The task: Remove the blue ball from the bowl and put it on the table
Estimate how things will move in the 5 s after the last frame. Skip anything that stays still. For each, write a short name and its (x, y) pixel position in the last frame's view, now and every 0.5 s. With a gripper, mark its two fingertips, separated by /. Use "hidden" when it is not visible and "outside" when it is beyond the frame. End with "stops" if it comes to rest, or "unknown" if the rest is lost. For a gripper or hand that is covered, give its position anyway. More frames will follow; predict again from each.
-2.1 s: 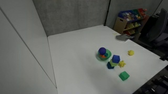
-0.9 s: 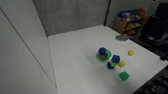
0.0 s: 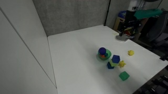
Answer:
gripper: (131, 34)/(121, 36) (129, 33)/(119, 35) (124, 35)/(115, 37) (114, 38)/(106, 41) (107, 43)/(100, 44) (104, 48)/(97, 49) (105, 48)/(98, 50) (106, 45)/(98, 47) (107, 48)/(100, 50) (107, 49)/(100, 51) (107, 50)/(101, 52)

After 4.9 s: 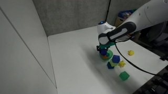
blue spiky ball: (103, 52) (104, 50) (107, 44) (116, 44) (128, 47) (127, 53) (125, 58) stops
gripper: (107, 50)/(100, 52) (107, 48)/(101, 50) (110, 43)/(104, 45) (120, 43)/(114, 44) (132, 46)/(125, 47) (135, 46)/(126, 48) (133, 45)/(124, 48) (129, 39)/(120, 42) (126, 34)/(118, 37) (133, 31)/(124, 34) (143, 26)/(132, 28)

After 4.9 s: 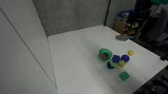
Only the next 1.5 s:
gripper: (140, 27)/(130, 30) (150, 25)/(139, 27) (158, 29)/(149, 33) (151, 30)/(143, 34)

